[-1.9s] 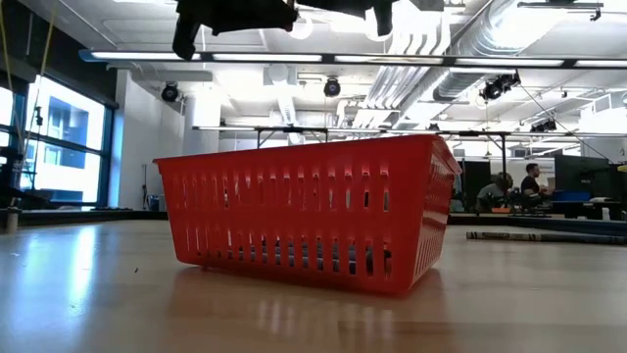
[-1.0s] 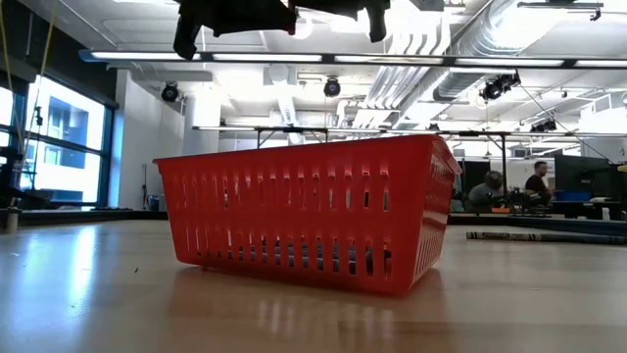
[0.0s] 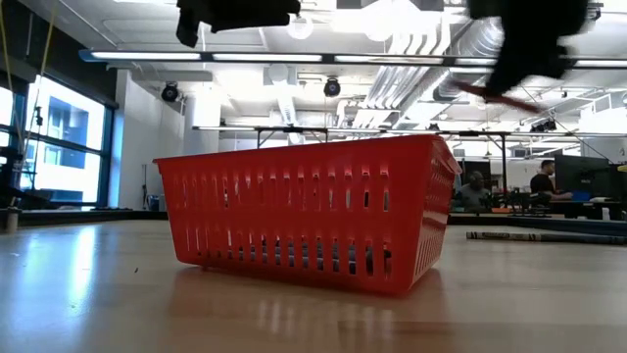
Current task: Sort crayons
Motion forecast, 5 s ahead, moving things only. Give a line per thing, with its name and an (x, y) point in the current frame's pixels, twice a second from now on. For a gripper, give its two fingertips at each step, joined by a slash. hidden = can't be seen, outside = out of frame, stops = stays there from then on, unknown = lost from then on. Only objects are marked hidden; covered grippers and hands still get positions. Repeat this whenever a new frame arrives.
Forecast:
dark marker: (584, 238) (584, 238) (584, 238) (584, 238) (584, 238) (584, 238) (584, 238) (584, 236) (583, 222) (582, 208) (561, 180)
robot's left gripper: (290, 18)/(298, 9) (293, 28)/(301, 21) (292, 23)/(300, 15) (292, 23)/(300, 15) (292, 24)/(299, 16) (292, 25)/(299, 17) (291, 26)/(299, 18) (291, 29)/(298, 22) (290, 33)/(297, 26) stops
robot's right gripper: (490, 102)/(490, 102) outside outside outside outside/(625, 122) (606, 207)/(603, 204) (573, 222)/(572, 221) (550, 224)/(551, 224) (573, 246)/(571, 244) (589, 247)/(589, 247) (504, 180)/(504, 180)

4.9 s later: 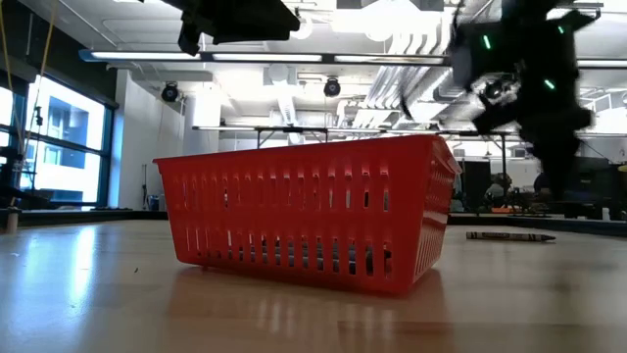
dark marker: (582, 197) (479, 112) (375, 26) (351, 5) hidden (321, 2) (324, 3) hidden (277, 42) hidden hidden
robot's left gripper: (290, 33)/(297, 26) (300, 38)/(307, 31) (323, 10)/outside (328, 9)/outside outside outside outside outside (274, 70)/(275, 68) (294, 137)/(298, 122) (321, 51)/(323, 37)
robot's right gripper: (553, 199)/(553, 199) (368, 17)/(368, 17) outside outside outside outside outside (418, 32)/(413, 50) (429, 19)/(426, 39) (435, 27)/(431, 46) (440, 39)/(436, 56)

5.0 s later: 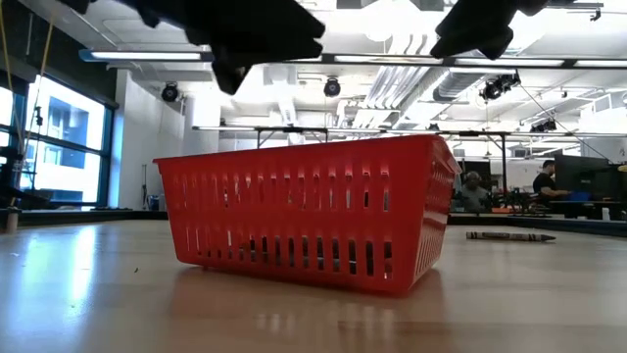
robot's left gripper: (321, 51)/(323, 37) (281, 153)/(282, 151) (288, 148)/(285, 150) (283, 194)/(281, 195) (281, 202)/(279, 204) (306, 178)/(308, 180) (283, 200)/(285, 202) (282, 202)/(277, 208) (280, 205)/(275, 212) (288, 227)/(282, 232) (279, 232)/(279, 232)
robot's right gripper: (440, 39)/(436, 56) (436, 57)/(434, 70) (413, 91)/(416, 97) (424, 125)/(429, 125) (425, 127)/(430, 128) (425, 127)/(430, 127) (425, 127)/(430, 127) (421, 125)/(427, 125) stops

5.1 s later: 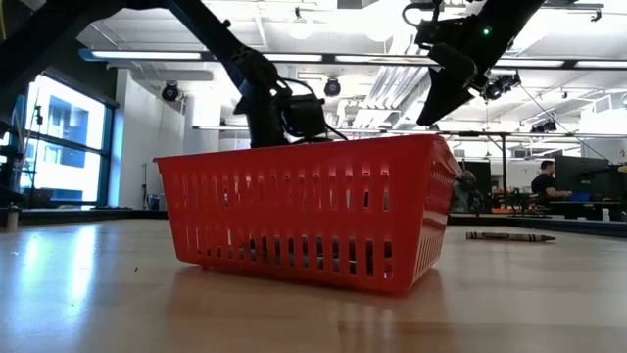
dark pen: hidden hidden (342, 49) hidden (340, 18) (312, 90) (295, 115) hidden hidden hidden hidden
robot's left gripper: (278, 232)/(278, 232) (286, 210)/(286, 210) (322, 95)/(322, 95) outside (333, 7)/(333, 7) (295, 113)/(295, 113) (278, 132)/(278, 131) (277, 132)/(277, 128) (290, 114)/(288, 96) outside (365, 8)/outside
robot's right gripper: (420, 124)/(425, 124) (422, 125)/(427, 125) (423, 126)/(428, 125) (415, 120)/(421, 121) (414, 119)/(421, 121) (411, 117)/(420, 121) (412, 118)/(420, 121) (416, 121)/(424, 124) (429, 130)/(436, 133) (497, 190)/(501, 187) (520, 237)/(519, 230)

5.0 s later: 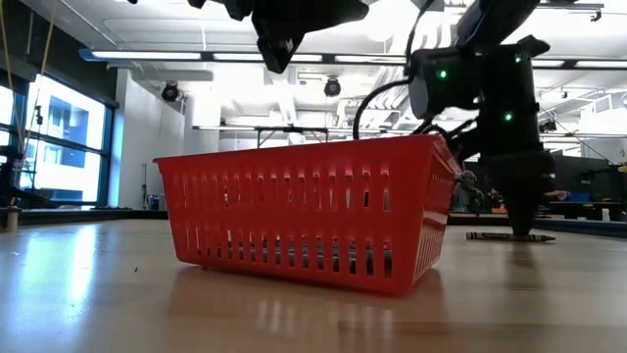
robot's left gripper: (365, 8)/outside outside outside outside outside outside outside outside outside outside outside
robot's right gripper: (520, 237)/(519, 230) (518, 245)/(516, 240) (518, 229)/(517, 229) (439, 100)/(439, 100) outside outside outside outside outside outside outside

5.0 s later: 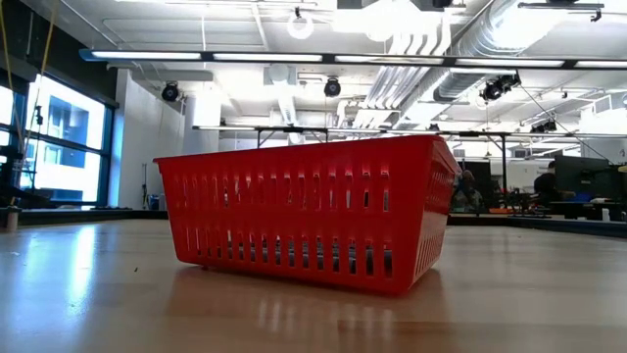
robot's left gripper: outside outside (48, 58)/(48, 58) outside outside outside (51, 112)/(48, 103) (192, 89)/(197, 86) (207, 87)/(212, 86) stops
robot's right gripper: outside outside (415, 10)/(409, 31) (396, 46)/(395, 60) (393, 63)/(394, 74) (392, 65)/(393, 75) (372, 127)/(379, 129) (339, 162)/(346, 166) (321, 189)/(328, 190) (320, 213)/(327, 214) (324, 216)/(330, 216)

